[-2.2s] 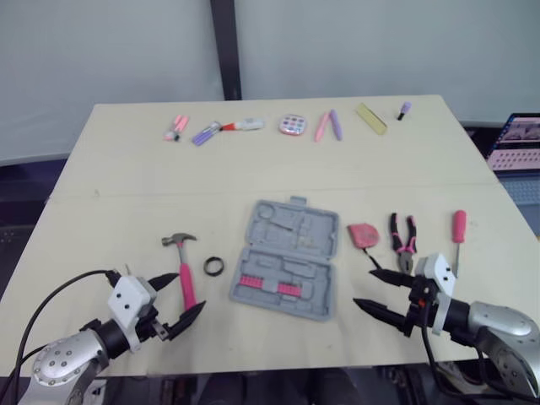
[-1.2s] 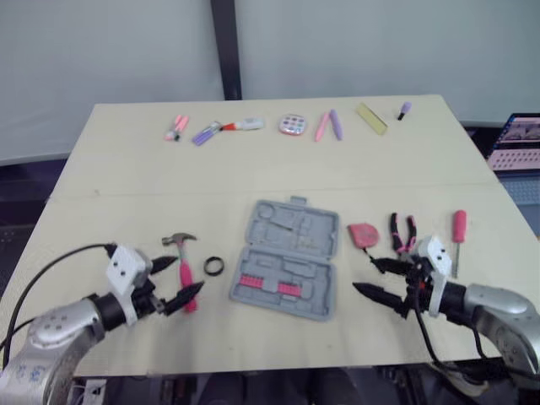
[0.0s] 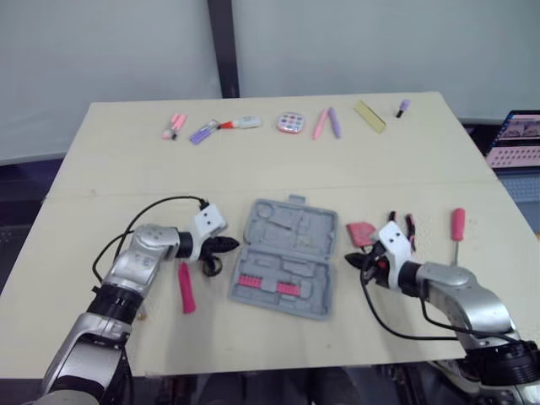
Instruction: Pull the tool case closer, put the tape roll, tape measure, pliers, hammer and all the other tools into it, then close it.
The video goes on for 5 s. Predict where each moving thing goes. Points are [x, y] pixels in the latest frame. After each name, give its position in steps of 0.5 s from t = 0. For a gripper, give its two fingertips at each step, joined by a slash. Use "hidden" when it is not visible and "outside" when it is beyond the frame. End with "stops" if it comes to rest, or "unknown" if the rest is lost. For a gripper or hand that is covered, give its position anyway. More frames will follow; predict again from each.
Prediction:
grey plastic tool case: [287, 260] [287, 260] [289, 259] [291, 272] [293, 290] [294, 309] [295, 321] stops
left gripper: [237, 242]/[240, 245] [241, 245]/[243, 247] [251, 242]/[252, 245] [251, 257]/[253, 259] [250, 276]/[252, 279] [248, 297]/[250, 299] [247, 309]/[248, 312] [245, 311]/[247, 314] [243, 313]/[245, 315] [212, 315]/[220, 328] [174, 316]/[190, 344]
right gripper: [347, 256]/[344, 257] [341, 258]/[338, 261] [334, 259]/[332, 262] [334, 268]/[332, 271] [336, 283]/[335, 286] [339, 300]/[337, 302] [341, 310]/[339, 313] [342, 311]/[340, 314] [342, 312]/[341, 315] [355, 307]/[351, 319] [371, 300]/[364, 324]

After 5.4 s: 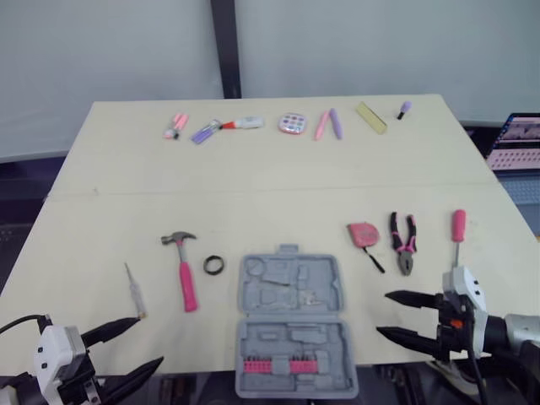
black tape roll: [213, 266] [213, 266] [213, 266] hidden hidden hidden hidden hidden [209, 267] [203, 251] [209, 245]
left gripper: [141, 318]/[164, 358] [154, 315]/[169, 357] [174, 284]/[183, 319] [192, 267]/[196, 302] [205, 265]/[207, 303] [213, 261]/[215, 299] [216, 260]/[219, 297] [214, 263]/[215, 289] [209, 266]/[209, 277] [204, 253]/[206, 261] [212, 248]/[214, 255]
right gripper: [385, 294]/[375, 328] [376, 282]/[368, 325] [374, 269]/[366, 313] [377, 262]/[371, 307] [382, 260]/[379, 305] [391, 263]/[387, 308] [396, 263]/[392, 308] [396, 262]/[390, 307] [395, 262]/[387, 305] [393, 264]/[383, 306] [392, 266]/[382, 308]

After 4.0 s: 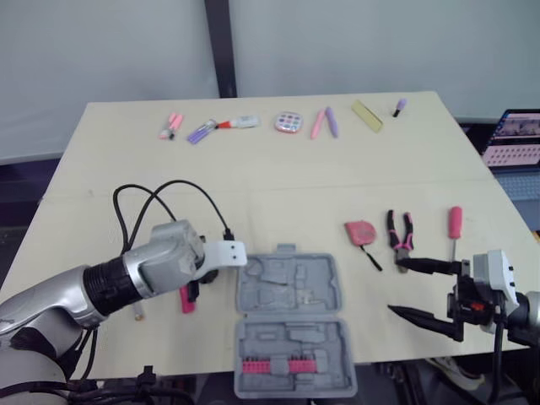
black tape roll: [209, 268] [203, 252] [208, 245] [230, 252] [245, 257] [250, 260] [253, 263] [254, 265] stops
left gripper: [209, 267]/[209, 278] [204, 253]/[206, 262] [211, 248]/[213, 255] [233, 254]/[234, 261] [248, 258]/[249, 266] [252, 260]/[253, 268] [254, 261]/[255, 272] [252, 260]/[254, 276] [251, 258]/[253, 281] [256, 250]/[258, 273] [260, 245]/[263, 267]
right gripper: [395, 262]/[387, 305] [393, 264]/[384, 306] [392, 266]/[382, 308] [393, 268]/[383, 311] [394, 272]/[383, 315] [395, 276]/[383, 319] stops

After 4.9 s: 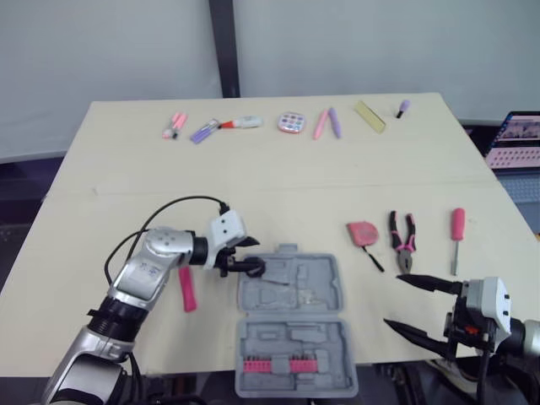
left gripper: [260, 243]/[262, 266] [260, 251]/[264, 273] [261, 259]/[265, 279] [262, 261]/[265, 276] [263, 263]/[265, 272] [263, 265]/[264, 269] [259, 264]/[261, 268] [228, 287]/[236, 304] [178, 327]/[198, 364] [198, 307]/[214, 348] [217, 287]/[230, 332]
right gripper: [396, 276]/[383, 318] [398, 276]/[384, 318] [400, 275]/[386, 317] [401, 275]/[387, 317] [402, 274]/[387, 317] [402, 274]/[388, 316] [402, 272]/[388, 315] [395, 278]/[381, 319] [381, 288]/[370, 328] [378, 272]/[359, 301] [374, 255]/[347, 274]

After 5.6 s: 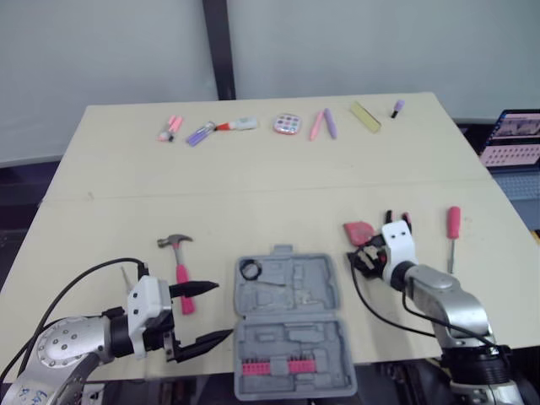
pink tape measure: [359, 234] [359, 234] [362, 250] [365, 291] [365, 302] [364, 312] [364, 316] [364, 316] [364, 316] [364, 316] [354, 302]
left gripper: [219, 284]/[234, 329] [219, 283]/[235, 328] [220, 286]/[235, 332] [224, 296]/[236, 344] [227, 299]/[237, 349] [230, 302]/[238, 353] [231, 305]/[237, 361] [229, 309]/[234, 372] [229, 312]/[231, 380] [229, 311]/[231, 379] [225, 304]/[229, 367]
right gripper: [367, 240]/[347, 254] [364, 247]/[357, 252] [367, 265]/[362, 269] [372, 313]/[365, 318] [383, 324]/[368, 332] [393, 335]/[370, 347] [390, 328]/[371, 349] [377, 310]/[371, 342] [366, 295]/[370, 336] [360, 296]/[361, 335] [349, 284]/[349, 319]

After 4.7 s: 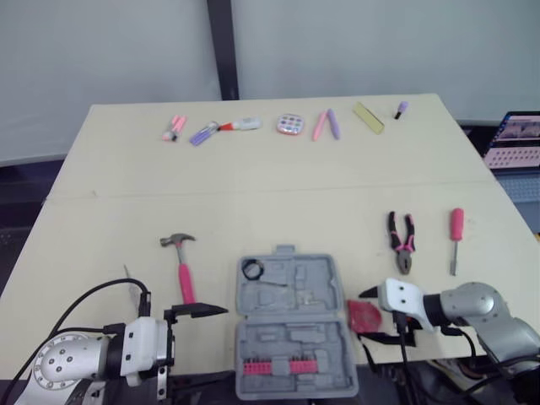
pink tape measure: [364, 316] [347, 293] [330, 269] [320, 267] [315, 269] stops
left gripper: [229, 311]/[231, 379] [221, 299]/[228, 359] [213, 288]/[224, 340] stops
right gripper: [358, 296]/[358, 334] [344, 276]/[343, 310] [330, 256]/[329, 285] [321, 254]/[321, 281] [316, 255]/[316, 282] [314, 253]/[313, 278] [313, 253]/[311, 275] [311, 254]/[310, 273] [311, 258]/[309, 276] stops

